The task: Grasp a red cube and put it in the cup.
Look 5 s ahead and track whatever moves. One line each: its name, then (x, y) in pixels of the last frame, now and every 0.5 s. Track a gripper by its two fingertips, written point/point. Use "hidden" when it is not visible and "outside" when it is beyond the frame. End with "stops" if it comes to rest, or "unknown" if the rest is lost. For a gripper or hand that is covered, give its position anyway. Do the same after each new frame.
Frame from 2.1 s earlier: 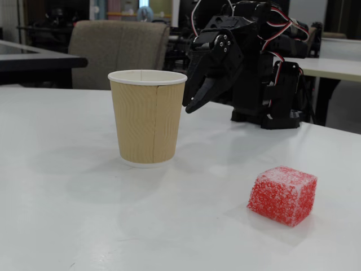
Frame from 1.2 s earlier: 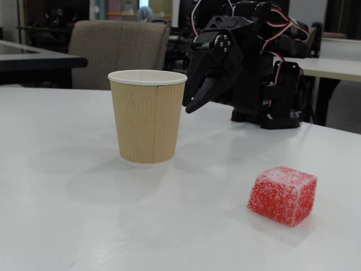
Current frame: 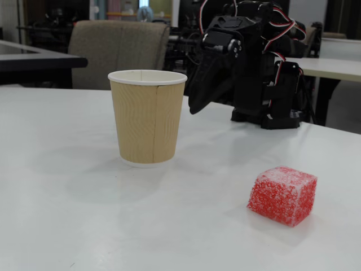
black robot gripper: (191, 106)/(192, 112) (197, 107)/(202, 109) (203, 107)/(211, 106) (222, 116)/(233, 115) (240, 126)/(254, 125) (242, 132)/(258, 131) (219, 133)/(234, 133) (224, 139)/(241, 140) (238, 152)/(273, 153) (234, 155)/(316, 149) (205, 164)/(286, 162)

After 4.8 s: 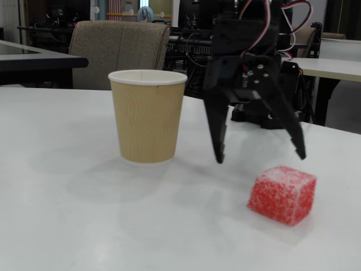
brown paper cup: (147, 117) (138, 116) stops
black robot gripper: (220, 161)/(303, 158) (183, 168)/(261, 169) (206, 165)/(289, 162) (230, 155)/(314, 147) (230, 161)/(313, 155) (230, 174)/(316, 169) (228, 181)/(314, 177) (236, 185)/(323, 179) (246, 188)/(335, 180) (243, 187)/(333, 181) (237, 186)/(327, 182)

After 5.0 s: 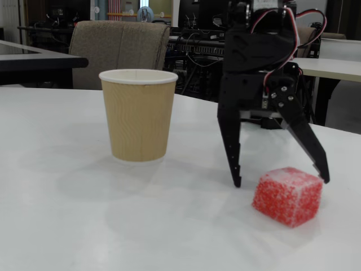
red cube: (288, 196) (288, 196) (287, 196) (284, 198) (272, 199) (257, 200) (225, 199) (201, 195) (191, 153) (209, 106) (211, 76)
black robot gripper: (237, 186)/(327, 182) (242, 193)/(335, 188) (234, 198)/(331, 195) (225, 202)/(324, 199) (213, 205)/(313, 204) (204, 205)/(291, 210) (204, 205)/(248, 213) (183, 202)/(224, 210) (177, 162)/(214, 171) (197, 120)/(230, 126) (197, 91)/(230, 99)

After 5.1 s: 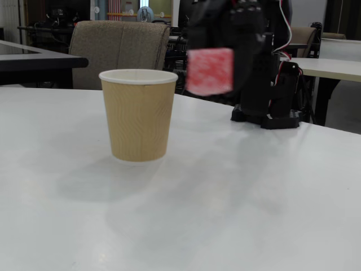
red cube: (210, 71) (173, 42) (148, 36) (144, 35) (145, 31) (137, 53) hidden hidden hidden hidden hidden
black robot gripper: (196, 86)/(229, 94) (162, 59)/(191, 66) (138, 52)/(164, 58) (134, 50)/(157, 56) (135, 46)/(161, 52) (134, 44)/(161, 50) (127, 45)/(151, 49) (118, 47)/(139, 47) (119, 13)/(113, 26) (116, 3)/(106, 21) (107, 20)/(105, 36)

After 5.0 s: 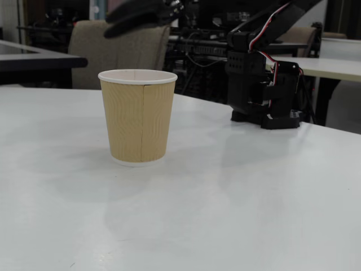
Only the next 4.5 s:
black robot gripper: (107, 20)/(105, 36) (125, 45)/(126, 51) (159, 78)/(161, 85) (181, 99)/(183, 105) (190, 109)/(192, 116) (192, 111)/(195, 118) (193, 111)/(196, 118) (191, 109)/(194, 116) (189, 108)/(193, 115) (188, 108)/(192, 115)

